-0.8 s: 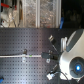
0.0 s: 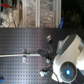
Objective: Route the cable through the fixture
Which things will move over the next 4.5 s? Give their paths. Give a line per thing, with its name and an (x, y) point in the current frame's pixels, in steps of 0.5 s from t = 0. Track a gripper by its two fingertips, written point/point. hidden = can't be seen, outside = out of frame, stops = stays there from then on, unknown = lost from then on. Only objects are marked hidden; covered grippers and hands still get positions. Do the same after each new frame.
white cable: (41, 55) (41, 54) (41, 51) (41, 50) (41, 49) (41, 48) (42, 46) (42, 45) (42, 45) (42, 44)
robot's right gripper: (55, 57)/(55, 56) (54, 57)/(54, 57) (50, 57)/(50, 56) (48, 57)/(49, 56) (48, 57)/(48, 56) (47, 56)/(47, 55) (46, 55)/(46, 54) (46, 54)/(46, 53) (45, 53)/(46, 53) (46, 53)/(46, 52)

